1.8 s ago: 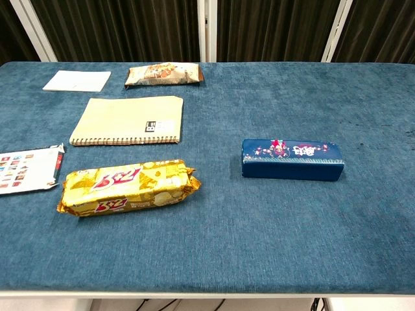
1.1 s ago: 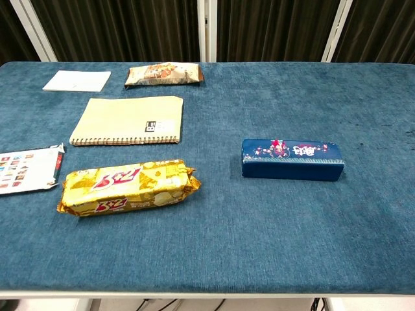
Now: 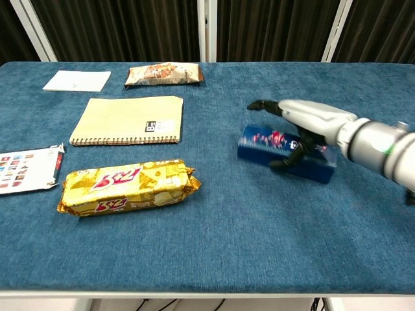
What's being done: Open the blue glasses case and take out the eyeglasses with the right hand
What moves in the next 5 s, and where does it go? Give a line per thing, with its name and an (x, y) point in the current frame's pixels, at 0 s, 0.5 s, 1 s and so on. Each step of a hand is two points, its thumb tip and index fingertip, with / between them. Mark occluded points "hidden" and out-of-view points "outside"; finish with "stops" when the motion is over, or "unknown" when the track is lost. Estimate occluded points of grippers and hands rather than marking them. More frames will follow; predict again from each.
blue glasses case: (287, 154) (298, 137) (301, 130) (287, 130) (281, 130) (287, 128) (289, 127) stops
right robot hand: (270, 165)/(248, 108) (283, 118)/(271, 69) (321, 123)/(306, 75) (282, 143)/(258, 88) (243, 137)/(225, 91) (273, 137)/(254, 104) (288, 134)/(267, 113) (288, 132)/(267, 116) (289, 131)/(267, 116) (291, 129)/(270, 115) (288, 112)/(267, 107)

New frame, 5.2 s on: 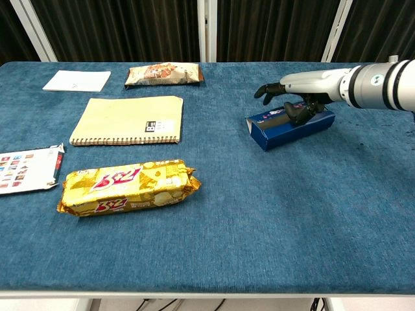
blue glasses case: (290, 125) (287, 122) (284, 121) (283, 121) (283, 121) (289, 123) (276, 143) (242, 153) (242, 153) (246, 157) (250, 161)
thin-framed eyeglasses: hidden (292, 126) (292, 126) (292, 126) (292, 126) hidden (255, 135) (226, 137) (226, 137) (233, 139) (239, 141)
right robot hand: (286, 104)/(265, 104) (274, 96)/(256, 90) (305, 91)/(287, 81) (333, 102)/(315, 95) (333, 98)/(312, 98) (337, 121)/(314, 121) (286, 152)/(260, 154) (241, 125)/(216, 129) (245, 110)/(228, 116) (260, 122)/(246, 116) (260, 136)/(246, 122)

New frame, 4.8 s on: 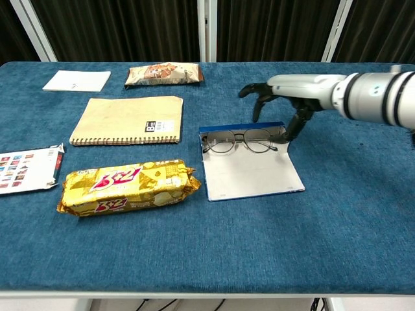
blue glasses case: (250, 161) (250, 161) (252, 161) (257, 137) (261, 131) (265, 126) stops
thin-framed eyeglasses: (239, 141) (239, 141) (241, 141) (245, 121) (261, 130) (273, 137) (273, 137) (274, 137) (263, 138) (235, 158) (217, 185)
right robot hand: (270, 138)/(255, 121) (246, 132)/(232, 124) (248, 130)/(237, 123) (253, 111)/(243, 102) (258, 108)/(246, 94) (266, 110)/(253, 90) (285, 129)/(269, 112) (278, 132)/(270, 124) (265, 135)/(259, 131) (239, 151)/(228, 147) (222, 174)/(205, 169)

